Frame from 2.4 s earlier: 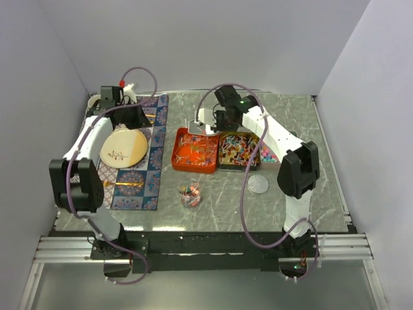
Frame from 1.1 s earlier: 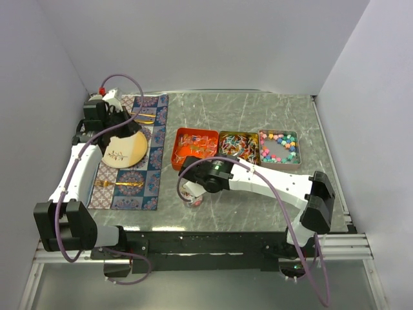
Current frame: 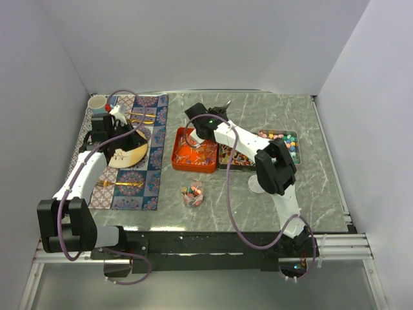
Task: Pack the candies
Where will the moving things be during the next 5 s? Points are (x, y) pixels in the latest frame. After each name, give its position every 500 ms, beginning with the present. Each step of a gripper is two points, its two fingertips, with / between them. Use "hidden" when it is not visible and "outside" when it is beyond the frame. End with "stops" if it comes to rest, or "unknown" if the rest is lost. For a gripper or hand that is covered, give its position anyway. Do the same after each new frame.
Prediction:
metal scoop: (214, 120) (215, 120) (212, 124) (205, 132) (206, 133) (207, 133) (208, 132) (204, 130) (196, 130) (195, 135) (194, 140)
robot's left gripper: (146, 141)/(146, 141) (149, 143)/(149, 143) (155, 138)/(155, 138) (159, 139)/(159, 139) (162, 146)/(162, 146) (162, 144)/(162, 144) (160, 146)/(160, 146) (166, 151)/(166, 151) (169, 149)/(169, 149) (173, 144)/(174, 144) (174, 146)/(174, 146)
robot's right gripper: (224, 111)/(221, 108) (229, 111)/(227, 108) (226, 116)/(224, 114) (225, 123)/(222, 120) (226, 126)/(225, 123) (228, 129)/(227, 126) (229, 126)/(228, 123) (222, 119)/(220, 117) (212, 121)/(210, 118) (211, 131)/(209, 128) (206, 136)/(204, 133)

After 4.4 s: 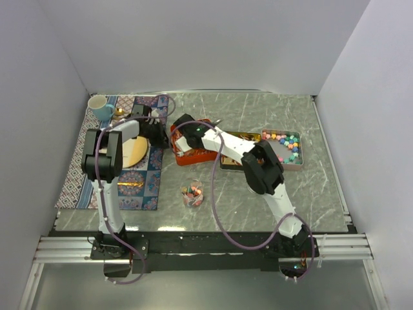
metal scoop: (196, 134) (195, 137) (192, 148) (192, 149) (197, 155) (204, 164) (209, 171) (208, 171) (208, 166) (238, 143) (253, 136)
orange tin of lollipops: (194, 142) (194, 143) (194, 150) (192, 153) stops
robot's left gripper: (173, 146)/(173, 146) (175, 145)/(175, 145) (174, 145)/(174, 144) (171, 140)/(171, 140) (164, 135)/(164, 135) (153, 120)/(153, 120) (139, 113)/(139, 113) (140, 117)/(140, 117) (139, 112)/(140, 112) (162, 117)/(162, 117) (166, 126)/(167, 126)
robot's right gripper: (212, 128)/(210, 125) (207, 135)/(205, 132) (205, 144)/(203, 141) (205, 149)/(204, 147) (210, 145)/(210, 142) (220, 132)/(220, 128) (235, 164)/(233, 160) (232, 160)/(230, 157) (233, 156)/(230, 153) (270, 134)/(269, 131) (274, 128)/(273, 125)

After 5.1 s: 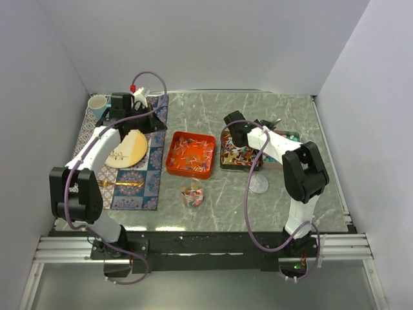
metal scoop: (254, 136) (257, 134) (252, 143) (239, 145) (234, 151) (233, 155) (235, 154) (237, 152) (238, 149) (233, 143) (220, 151)
dark gold tin of lollipops: (241, 150) (241, 150) (243, 150) (239, 151) (234, 152) stops
robot's left gripper: (166, 128)/(167, 128) (167, 128)/(167, 128) (165, 128)/(165, 128) (162, 130)/(163, 130) (160, 129)/(161, 129) (158, 127)/(158, 127) (152, 126)/(152, 126) (143, 123)/(144, 123) (143, 123)/(143, 123) (141, 116)/(141, 116) (132, 119)/(147, 115)
robot's right gripper: (275, 127)/(273, 124) (277, 123)/(275, 120) (272, 133)/(270, 130) (250, 137)/(248, 135) (251, 148)/(249, 145) (248, 153)/(247, 149) (249, 154)/(249, 150) (253, 153)/(253, 150) (255, 158)/(256, 155) (257, 149)/(258, 146) (232, 162)/(231, 158)

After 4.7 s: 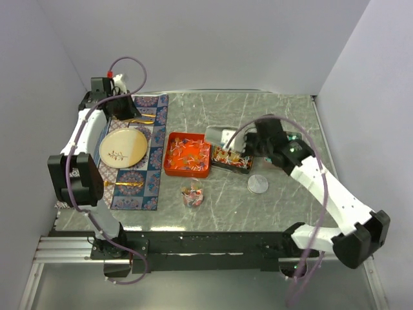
metal scoop: (225, 138) (215, 164) (209, 180) (213, 173) (269, 156) (289, 152) (290, 152) (287, 148) (285, 143) (283, 139) (284, 138)
pink tin of star candies: (284, 149) (284, 149) (284, 149) (284, 149) (284, 149) (284, 149) (284, 149) (284, 148) (284, 145) (284, 141) (284, 141)
robot's left gripper: (140, 116)/(141, 115) (131, 122)/(148, 117) (129, 120)/(147, 115) (133, 121)/(149, 115) (150, 121)/(165, 117) (152, 120)/(167, 116) (154, 123)/(168, 118) (155, 126)/(169, 120) (153, 127)/(168, 122) (150, 130)/(166, 125) (150, 133)/(166, 129)
robot's right gripper: (248, 144)/(249, 139) (230, 171)/(228, 167) (231, 168)/(229, 165) (237, 161)/(234, 157) (284, 160)/(286, 156) (306, 158)/(309, 155) (308, 165)/(311, 163) (302, 161)/(305, 159) (304, 155)/(307, 153) (301, 151)/(304, 149) (300, 149)/(302, 147)

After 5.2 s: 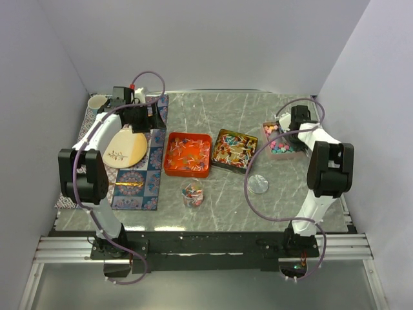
metal scoop: (285, 137) (286, 136) (288, 134) (236, 134) (213, 172) (210, 173) (216, 168) (215, 166) (238, 154) (282, 138) (300, 135)
robot's left gripper: (150, 131)/(166, 127) (150, 131)/(166, 128) (148, 123)/(165, 121) (143, 121)/(161, 119) (127, 120)/(146, 116) (123, 121)/(142, 116) (122, 122)/(141, 116) (124, 121)/(142, 115) (125, 120)/(143, 114) (127, 121)/(144, 116) (127, 123)/(144, 117)
robot's right gripper: (298, 150)/(301, 148) (296, 155)/(298, 153) (298, 149)/(301, 147) (247, 146)/(248, 141) (233, 168)/(231, 164) (233, 167)/(231, 164) (237, 157)/(234, 154) (231, 159)/(228, 157) (232, 143)/(229, 141) (301, 130)/(299, 127) (326, 132)/(325, 128)

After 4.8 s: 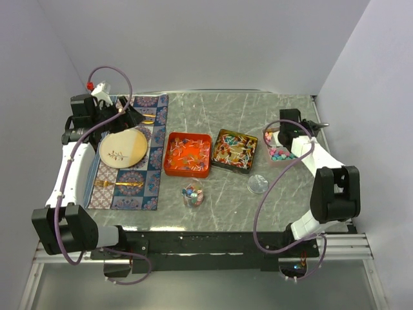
metal scoop: (299, 133) (300, 138) (295, 141) (285, 143) (270, 146) (270, 145) (272, 145) (271, 145) stops
dark gold tin of lollipops: (234, 151) (234, 151) (234, 151) (234, 151) (228, 149) (225, 146) stops
pink tin of star candies: (285, 145) (285, 145) (283, 146) (281, 147) (270, 150) (269, 147) (271, 144) stops
robot's left gripper: (127, 123)/(144, 117) (128, 124)/(145, 118) (128, 126)/(145, 119) (126, 126)/(143, 119) (127, 131)/(144, 124) (127, 130)/(144, 125) (128, 127)/(144, 124) (128, 126)/(145, 122) (130, 128)/(146, 124) stops
robot's right gripper: (319, 129)/(318, 125) (327, 136)/(326, 133) (320, 145)/(319, 142) (299, 148)/(298, 145) (285, 155)/(284, 152) (283, 156)/(284, 153) (278, 157)/(279, 154) (277, 154)/(278, 152) (276, 161)/(279, 156) (277, 153)/(283, 149) (276, 159)/(282, 156)

